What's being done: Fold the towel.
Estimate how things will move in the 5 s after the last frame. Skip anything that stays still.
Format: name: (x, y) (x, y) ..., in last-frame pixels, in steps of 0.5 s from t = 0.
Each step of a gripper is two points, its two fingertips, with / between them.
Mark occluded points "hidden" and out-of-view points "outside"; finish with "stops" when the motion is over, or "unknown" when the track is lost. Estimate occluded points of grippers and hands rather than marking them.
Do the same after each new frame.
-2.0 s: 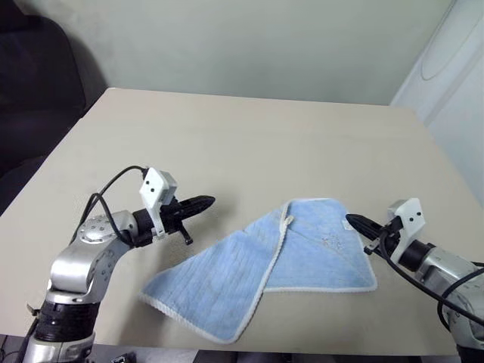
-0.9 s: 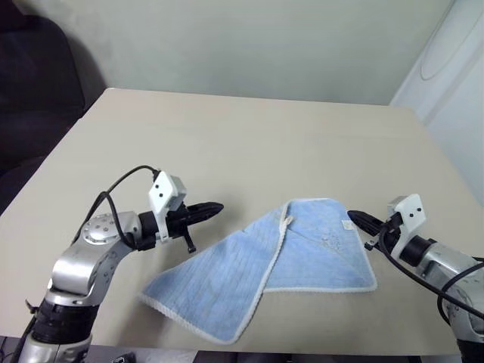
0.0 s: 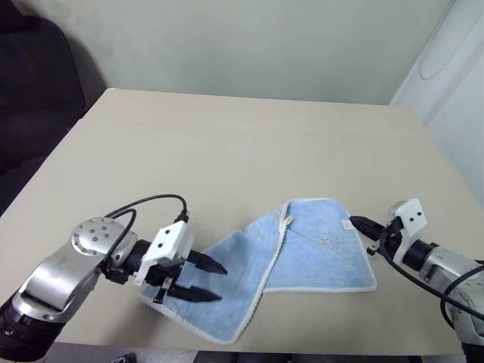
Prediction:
light blue towel: (262, 265) (262, 265) (262, 265) (263, 265) (264, 263) (264, 261) (266, 258) (264, 255) (261, 247) stops
left gripper: (228, 273)/(222, 299) (231, 306)/(213, 340) (233, 316)/(213, 343) (232, 313)/(215, 338) (229, 312)/(220, 326) (229, 299)/(225, 309) (232, 275)/(233, 281) (217, 223)/(218, 226) (197, 192)/(198, 195) (195, 189)/(196, 191) (195, 187)/(195, 189)
right gripper: (349, 219)/(350, 216) (352, 232)/(352, 230) (353, 234)/(354, 231) (353, 232)/(354, 229) (354, 229)/(355, 227) (348, 225)/(349, 223) (338, 220)/(339, 218) (330, 208)/(338, 201) (330, 206)/(341, 199) (323, 209)/(342, 199) (329, 211)/(344, 202)

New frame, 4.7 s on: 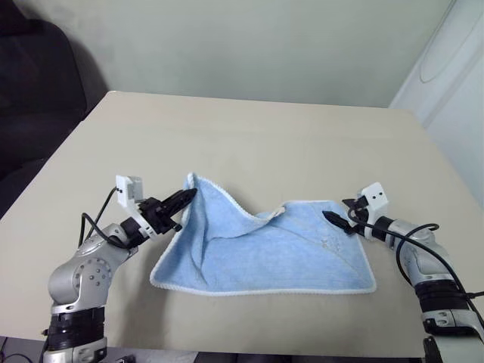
light blue towel: (260, 246) (261, 244) (262, 242) (287, 154) (294, 175) (292, 231) (293, 215) (297, 188) (300, 199) (301, 239) (301, 231)
left gripper: (196, 189)/(197, 191) (194, 185)/(195, 188) (192, 181)/(193, 185) (195, 112)/(196, 115) (199, 159)/(200, 162) (200, 222)/(201, 224) (200, 185)/(200, 188) (198, 154)/(199, 156) (199, 179)/(200, 182) (200, 227)/(201, 229) (200, 205)/(201, 207)
right gripper: (322, 211)/(342, 200) (333, 210)/(346, 203) (343, 209)/(350, 207) (396, 147)/(400, 146) (397, 187)/(400, 186) (380, 248)/(384, 247) (387, 223)/(391, 222) (402, 191)/(405, 189) (408, 206)/(412, 204) (405, 244)/(409, 244) (402, 229)/(406, 229)

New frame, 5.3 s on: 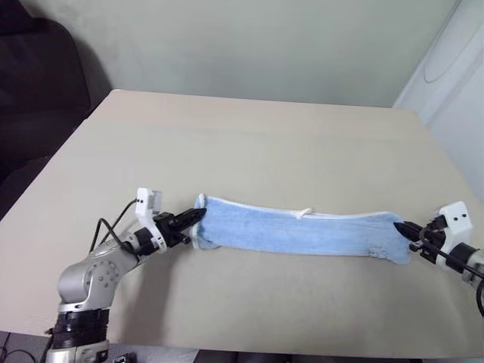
light blue towel: (300, 232) (301, 236) (299, 237) (299, 236) (296, 236) (291, 237) (291, 237) (301, 236) (325, 233) (316, 233) (295, 234)
left gripper: (205, 209)/(206, 211) (208, 216)/(209, 219) (181, 217)/(200, 220) (169, 209)/(188, 211) (200, 194)/(219, 203) (206, 195)/(225, 203) (207, 197)/(226, 204) (210, 195)/(229, 203) (212, 191)/(231, 199) (214, 190)/(234, 197) (218, 188)/(237, 195)
right gripper: (393, 223)/(398, 222) (386, 233)/(396, 231) (402, 229)/(430, 225) (407, 252)/(413, 257) (395, 253)/(405, 271) (381, 237)/(388, 264) (381, 239)/(386, 257) (396, 243)/(398, 247) (427, 229)/(430, 232) (382, 229)/(384, 232) (315, 236)/(317, 237)

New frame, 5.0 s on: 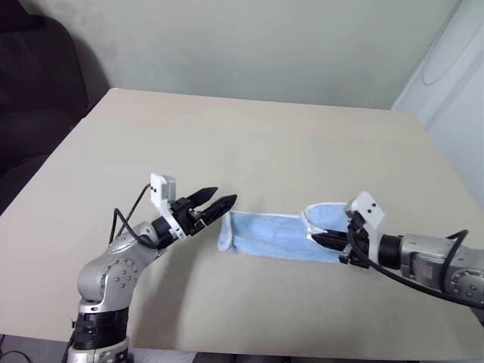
light blue towel: (293, 234) (293, 235) (293, 235) (293, 235) (289, 237) (289, 237) (292, 237) (294, 236) (291, 230) (283, 219) (309, 220)
left gripper: (218, 188)/(237, 195) (218, 187)/(237, 195) (219, 185)/(238, 193) (220, 183)/(240, 191) (210, 188)/(230, 195) (186, 215)/(201, 214) (212, 246)/(221, 242) (235, 234)/(242, 229) (236, 217)/(240, 214) (231, 193)/(233, 191) (317, 196)/(319, 195)
right gripper: (311, 236)/(313, 237) (297, 248)/(311, 240) (306, 237)/(321, 223) (330, 215)/(332, 213) (321, 224)/(322, 222) (332, 187)/(334, 185) (322, 183)/(323, 181) (323, 181)/(324, 180) (324, 181)/(326, 179) (326, 180)/(327, 179) (339, 176)/(340, 175)

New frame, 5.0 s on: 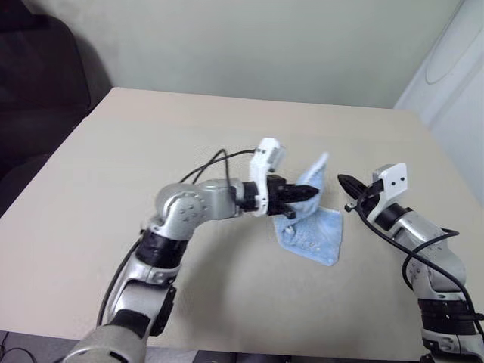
light blue towel: (309, 219) (312, 231) (314, 232) (314, 232) (315, 232) (315, 233) (313, 233) (312, 233) (309, 232) (312, 229) (324, 224)
left gripper: (317, 192)/(319, 191) (320, 249)/(321, 251) (306, 225)/(310, 229) (289, 194)/(296, 200) (310, 219)/(312, 220) (305, 211)/(307, 213) (287, 196)/(289, 198) (270, 202)/(271, 203) stops
right gripper: (337, 176)/(339, 175) (361, 174)/(364, 172) (355, 178)/(357, 177) (348, 184)/(349, 183) (319, 219)/(321, 217) (323, 223)/(324, 221) (339, 223)/(342, 224) (347, 234)/(352, 240) (324, 233)/(330, 239) (319, 228)/(323, 232) (335, 223)/(338, 227)

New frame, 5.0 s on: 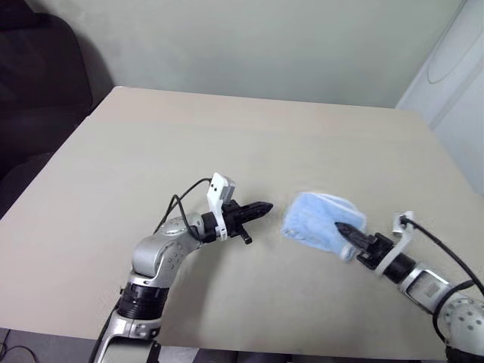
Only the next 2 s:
light blue towel: (324, 224) (426, 209) (425, 223) (428, 224) (430, 224)
left gripper: (271, 203)/(273, 205) (275, 192)/(276, 194) (271, 188)/(273, 190) (263, 188)/(265, 189) (229, 166)/(231, 168)
right gripper: (335, 223)/(338, 227) (439, 207)/(441, 212) (425, 225)/(427, 231) (468, 226)/(470, 245) (358, 193)/(383, 186)

